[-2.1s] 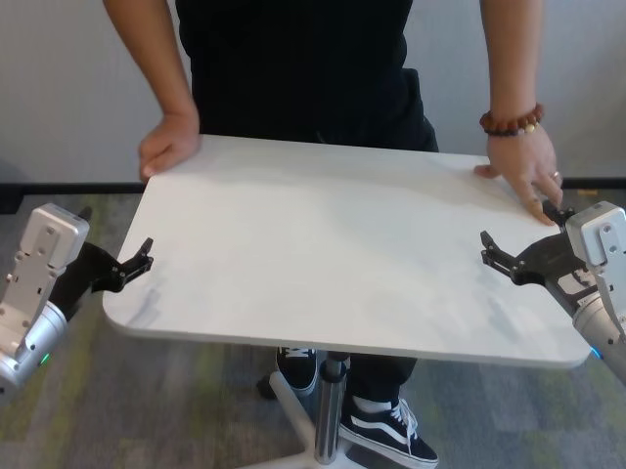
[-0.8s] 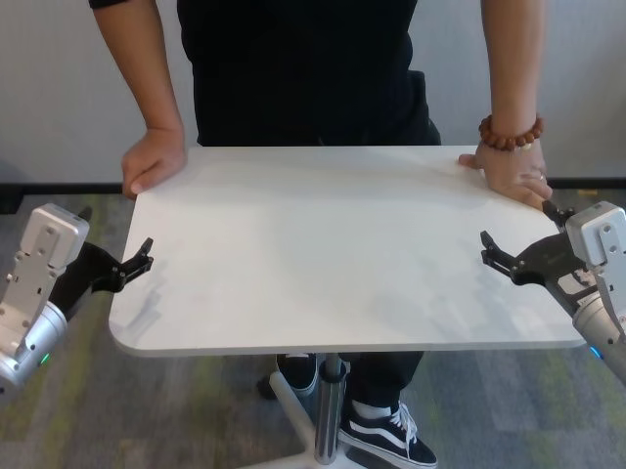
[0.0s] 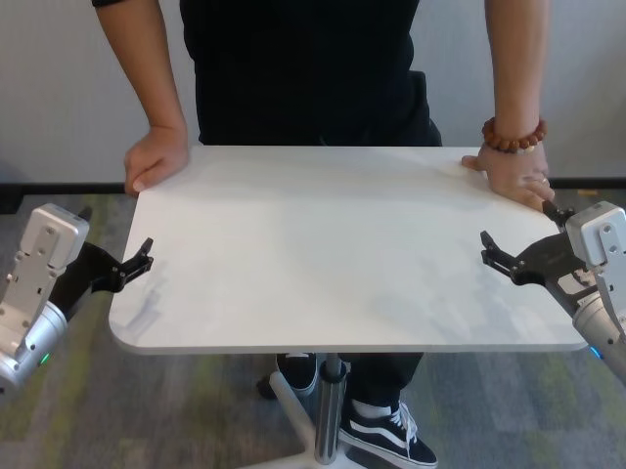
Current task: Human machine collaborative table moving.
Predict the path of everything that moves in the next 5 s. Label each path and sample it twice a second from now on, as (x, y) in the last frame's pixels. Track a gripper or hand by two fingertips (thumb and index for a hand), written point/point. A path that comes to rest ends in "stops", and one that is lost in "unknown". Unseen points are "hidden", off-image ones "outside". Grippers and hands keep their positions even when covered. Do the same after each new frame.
left gripper: (88, 209)/(150, 240) (88, 209)/(150, 240) (84, 206)/(146, 242) (69, 257)/(126, 304) (55, 308)/(107, 365) (76, 336)/(121, 395) (122, 349)/(157, 403) (158, 353)/(186, 404) (175, 335)/(200, 382) (187, 327)/(210, 372) (199, 313)/(222, 357)
right gripper: (546, 203)/(483, 234) (546, 203)/(483, 234) (547, 211)/(483, 244) (546, 268)/(486, 309) (546, 326)/(490, 374) (542, 351)/(488, 402) (535, 354)/(484, 406) (531, 353)/(481, 404) (528, 340)/(481, 394) (526, 340)/(483, 395) (527, 330)/(488, 388)
hand on the left: (137, 188)/(138, 196) (138, 187)/(139, 195) (138, 186)/(139, 194) (141, 183)/(142, 192) stops
hand on the right: (463, 161)/(549, 212) (464, 161)/(550, 213) (464, 161)/(553, 214) (467, 164)/(558, 220) (470, 167)/(563, 225) stops

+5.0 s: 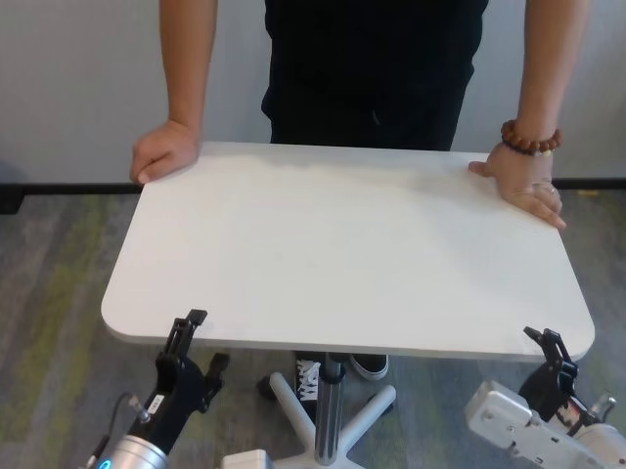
left gripper: (199, 313)/(222, 357) (191, 309)/(217, 353) (182, 308)/(210, 351) (184, 309)/(211, 353) (184, 309)/(210, 354) (185, 308)/(210, 354) (187, 309)/(211, 354) (185, 306)/(206, 351) stops
right gripper: (527, 330)/(488, 388) (517, 312)/(481, 366) (504, 300)/(471, 354) (499, 291)/(469, 346) (496, 287)/(466, 342) stops
hand on the left: (142, 180)/(142, 188) (139, 183)/(139, 191) (138, 183)/(138, 191) (135, 185)/(135, 192) (131, 189)/(130, 196) (128, 194)/(128, 202) stops
hand on the right: (469, 167)/(563, 227) (465, 164)/(560, 222) (463, 163)/(559, 220) (460, 161)/(555, 217) (455, 157)/(550, 211) (454, 155)/(549, 205) (460, 165)/(549, 207) stops

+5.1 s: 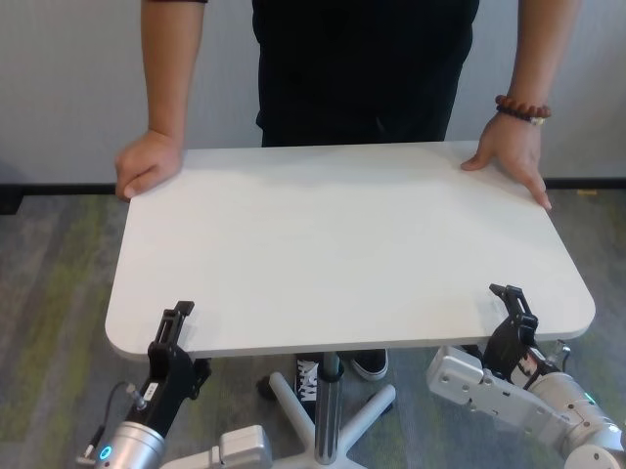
white rolling table: (341, 268) (341, 268) (341, 268) (341, 268) (341, 268) (341, 268) (341, 265) (341, 262) (343, 255) (346, 241) (352, 233)
left gripper: (186, 304)/(205, 349) (189, 310)/(202, 345) (192, 315)/(199, 341) (193, 317)/(199, 339) (193, 318)/(199, 339) (194, 320)/(199, 338) (195, 315)/(200, 334) (196, 311)/(201, 330) (199, 301)/(204, 320) (205, 280)/(210, 300) (217, 267)/(222, 286)
right gripper: (493, 286)/(464, 341) (490, 291)/(468, 332) (487, 296)/(472, 323) (486, 298)/(474, 321) (485, 298)/(474, 320) (484, 299)/(474, 319) (484, 296)/(475, 315) (484, 292)/(475, 312) (483, 284)/(475, 303) (481, 267)/(472, 287) (478, 255)/(471, 275)
hand on the left: (128, 194)/(129, 202) (129, 194)/(129, 202) (129, 194)/(129, 202) (128, 193)/(129, 201) (127, 192)/(128, 200) (126, 191)/(128, 199) (131, 176)/(138, 183) (135, 162)/(148, 166) (139, 148)/(157, 151) (143, 135)/(161, 138) (153, 121)/(172, 126)
hand on the right: (462, 167)/(550, 208) (463, 167)/(548, 206) (463, 167)/(547, 204) (472, 169)/(543, 198) (482, 171)/(539, 191) (492, 173)/(535, 184) (493, 173)/(534, 181) (495, 172)/(534, 179) (498, 168)/(534, 174) (504, 159)/(535, 164) (516, 149)/(536, 151)

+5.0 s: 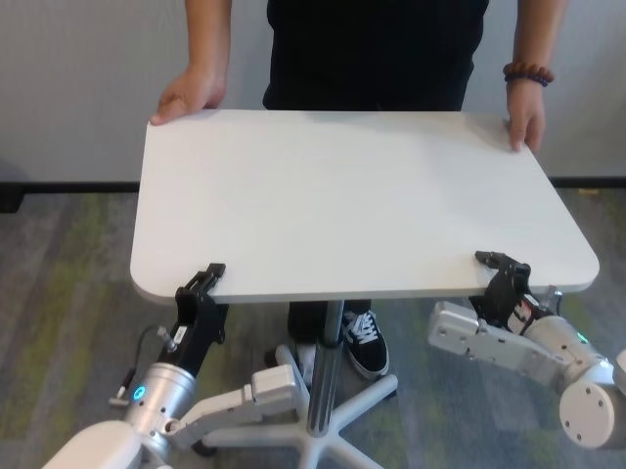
white rolling table: (352, 233) (356, 226) (358, 220) (353, 219) (347, 218) (343, 216) (342, 216) (339, 214) (334, 212) (342, 211) (354, 205)
left gripper: (217, 267)/(222, 286) (226, 257)/(230, 276) (232, 252)/(236, 271) (233, 252)/(237, 271) (233, 254)/(237, 272) (232, 253)/(236, 273) (232, 253)/(236, 273) (229, 249)/(233, 268) (225, 242)/(229, 261) (224, 235)/(228, 254) (231, 225)/(235, 243)
right gripper: (478, 255)/(471, 275) (475, 245)/(468, 264) (473, 235)/(466, 255) (469, 229)/(462, 249) (464, 224)/(457, 244) (461, 222)/(455, 241) (461, 221)/(454, 241) (460, 221)/(453, 240) (458, 219)/(451, 238) (460, 224)/(453, 243) (461, 224)/(454, 243)
hand on the left: (153, 121)/(172, 126) (159, 114)/(178, 118) (162, 113)/(180, 117) (156, 116)/(175, 119) (147, 117)/(166, 120) (142, 118)/(161, 121) (141, 119)/(160, 121) (139, 115)/(158, 118) (135, 108)/(155, 112) (153, 106)/(171, 110) (173, 99)/(191, 103)
hand on the right: (516, 149)/(536, 151) (521, 140)/(535, 142) (520, 131)/(532, 133) (508, 127)/(521, 130) (494, 125)/(509, 126) (484, 123)/(502, 124) (480, 124)/(500, 124) (477, 124)/(498, 125) (472, 125)/(494, 126) (484, 128)/(508, 130) (500, 126)/(524, 129)

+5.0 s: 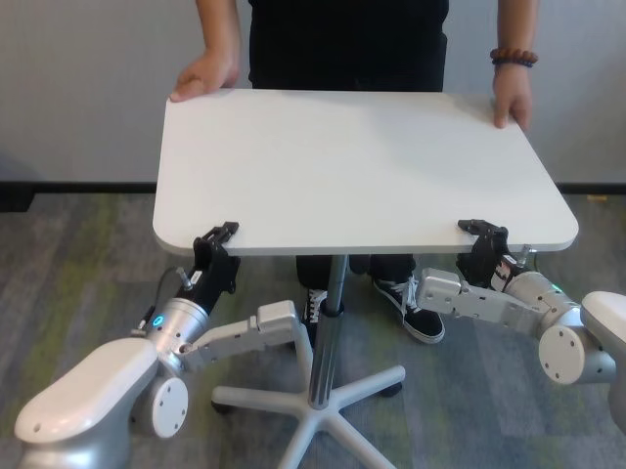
white rolling table: (354, 205) (359, 203) (360, 205) (360, 205) (357, 205) (347, 205) (334, 205) (323, 207) (323, 215) stops
left gripper: (231, 225)/(235, 243) (233, 218)/(237, 237) (232, 220)/(236, 239) (233, 221)/(237, 239) (234, 221)/(238, 241) (234, 223)/(242, 249) (233, 226)/(248, 263) (236, 240)/(256, 287) (247, 267)/(280, 321) (256, 243)/(300, 299) (257, 237)/(305, 291)
right gripper: (461, 224)/(454, 243) (461, 223)/(454, 243) (459, 225)/(452, 244) (460, 224)/(453, 244) (459, 224)/(452, 244) (457, 222)/(448, 250) (457, 218)/(444, 260) (452, 223)/(435, 277) (424, 236)/(399, 293) (415, 192)/(372, 247) (401, 175)/(352, 229)
hand on the left: (173, 99)/(191, 103) (181, 93)/(198, 97) (183, 96)/(200, 100) (181, 96)/(199, 100) (179, 97)/(196, 101) (170, 98)/(187, 102) (157, 99)/(175, 103) (148, 102)/(165, 106) (150, 107)/(168, 111) (148, 110)/(166, 113) (147, 113)/(165, 115)
hand on the right: (500, 126)/(524, 129) (505, 127)/(530, 130) (507, 129)/(532, 133) (506, 127)/(531, 131) (503, 127)/(528, 130) (495, 126)/(521, 129) (484, 124)/(510, 128) (474, 126)/(501, 129) (478, 134)/(506, 138) stops

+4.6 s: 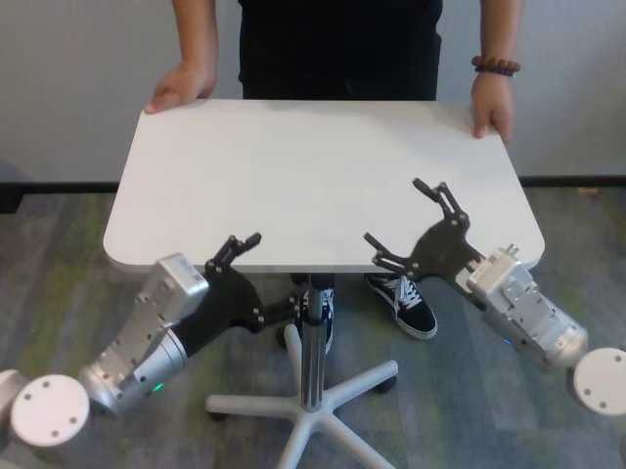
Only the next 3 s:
left gripper: (258, 236)/(303, 292) (256, 238)/(306, 291) (241, 231)/(294, 279) (204, 212)/(261, 251) (159, 171)/(224, 209) (162, 166)/(227, 206) (167, 169)/(231, 210)
right gripper: (415, 181)/(367, 235) (398, 173)/(348, 228) (387, 169)/(336, 224) (387, 168)/(332, 226) (380, 146)/(323, 210) (374, 142)/(318, 207) (374, 143)/(319, 208)
hand on the left: (148, 110)/(165, 113) (147, 113)/(165, 116) (148, 115)/(165, 117) (151, 113)/(168, 116) (157, 109)/(174, 112) (175, 109)/(177, 107) (256, 99)/(251, 100)
hand on the right: (478, 136)/(507, 141) (476, 133)/(502, 137) (474, 125)/(496, 129) (472, 110)/(488, 114) (479, 102)/(486, 105) (484, 100)/(490, 104) (494, 97)/(500, 100)

